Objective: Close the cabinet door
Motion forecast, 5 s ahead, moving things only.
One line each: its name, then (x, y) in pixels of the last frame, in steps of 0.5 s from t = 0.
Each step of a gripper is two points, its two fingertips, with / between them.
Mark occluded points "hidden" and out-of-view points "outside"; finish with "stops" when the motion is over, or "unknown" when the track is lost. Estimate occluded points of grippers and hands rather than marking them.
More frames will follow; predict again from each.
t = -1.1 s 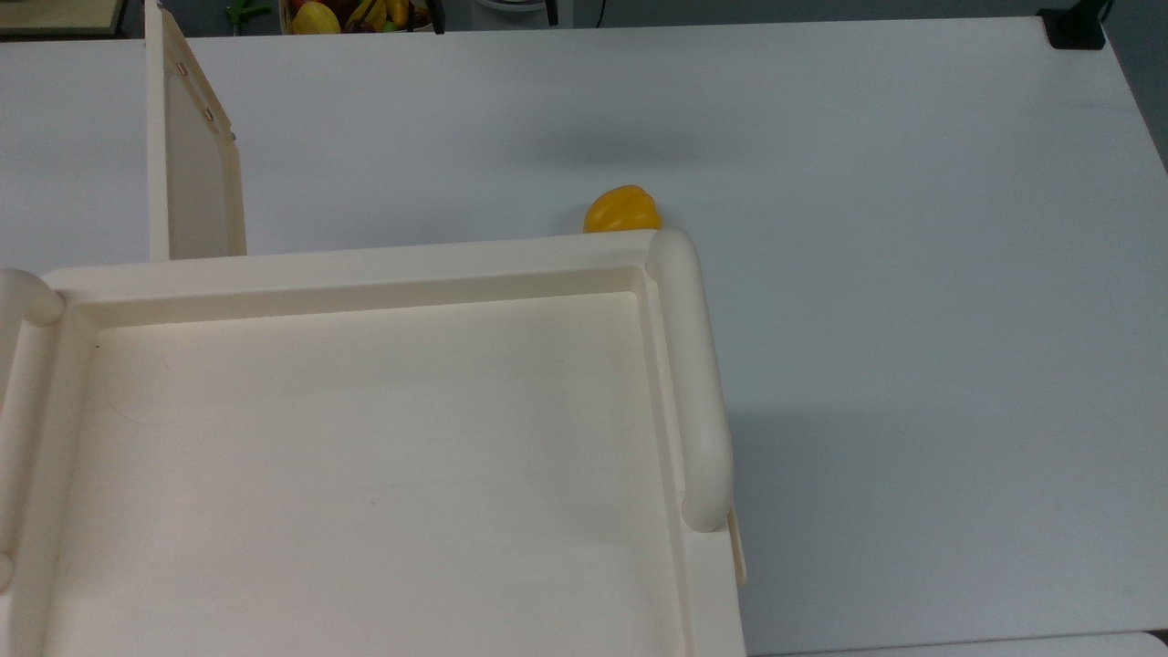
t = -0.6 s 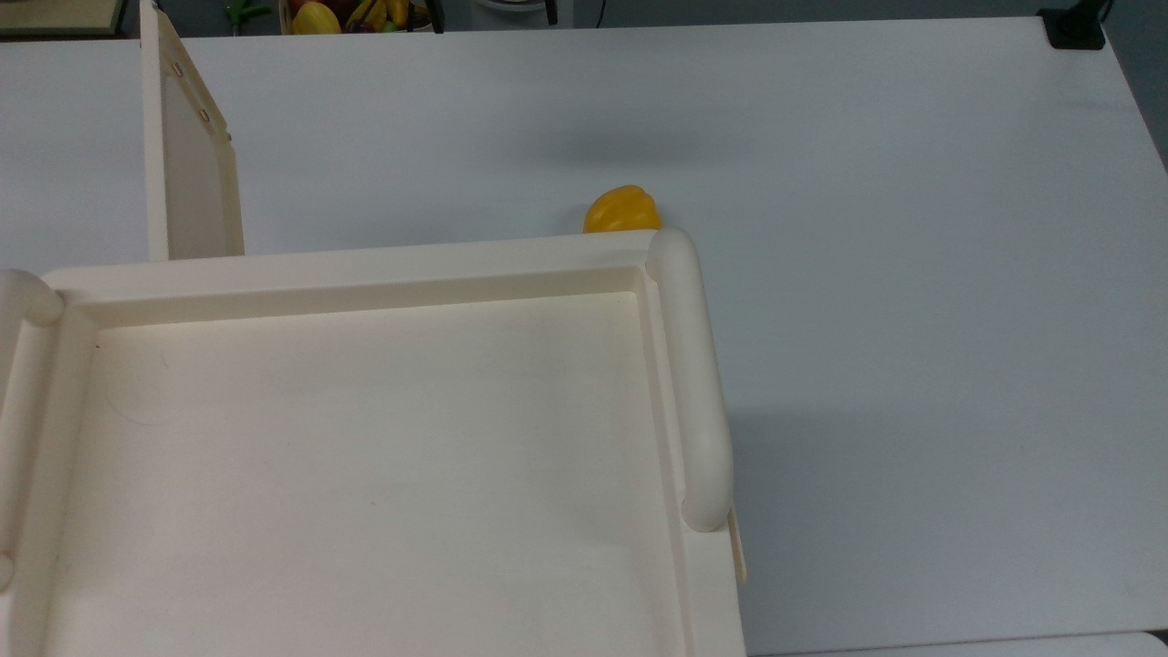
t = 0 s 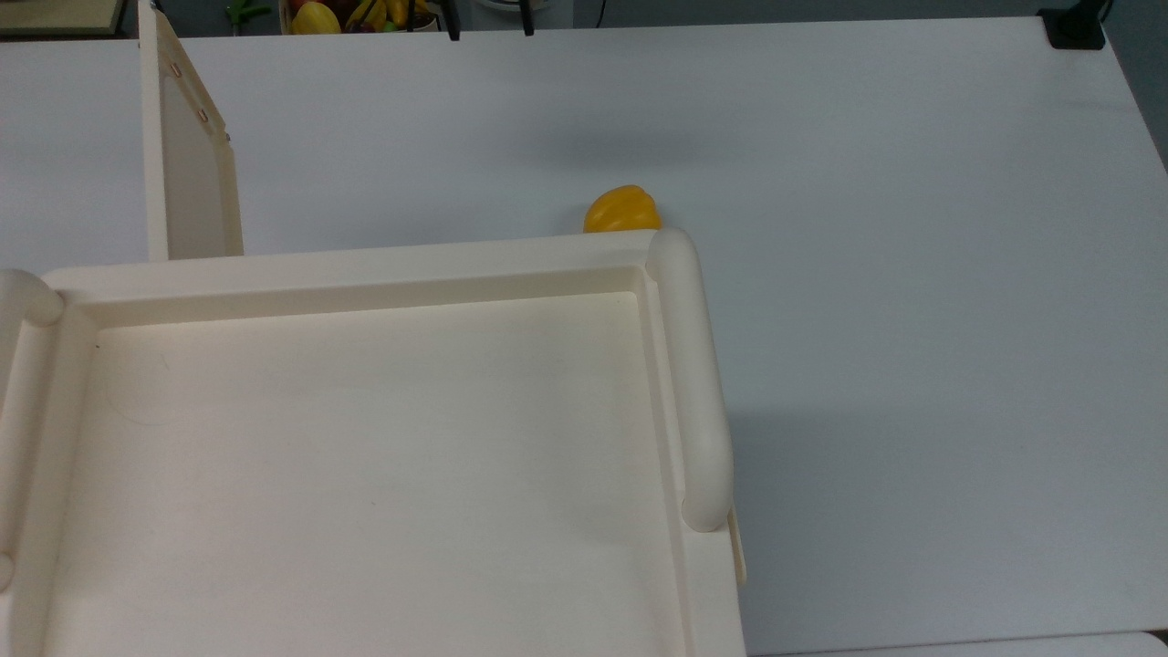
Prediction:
cream cabinet door: (192, 186) (192, 186) (192, 186) (192, 186) (198, 186) (212, 184) (267, 188) (345, 221) (398, 248) hidden hidden
gripper: (465, 42)/(541, 35) (460, 41)/(461, 41) (288, 23)/(289, 23) (134, 55)/(134, 55) (77, 125)/(77, 125) (128, 143)/(128, 143) (230, 175)/(231, 175) (331, 225)/(332, 225) (382, 306)/(383, 306) (374, 352)/(375, 352) (370, 351)/(370, 351)

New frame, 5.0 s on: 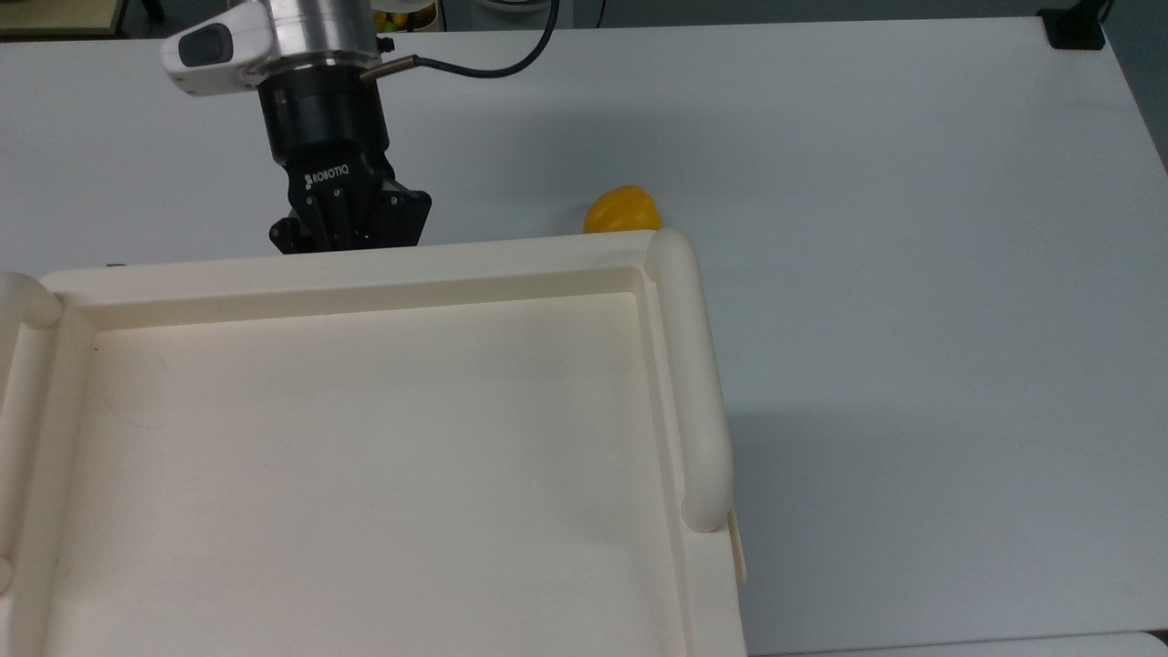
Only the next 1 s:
gripper: (370, 354)/(371, 353) (351, 237)/(366, 233) (310, 85)/(404, 67)

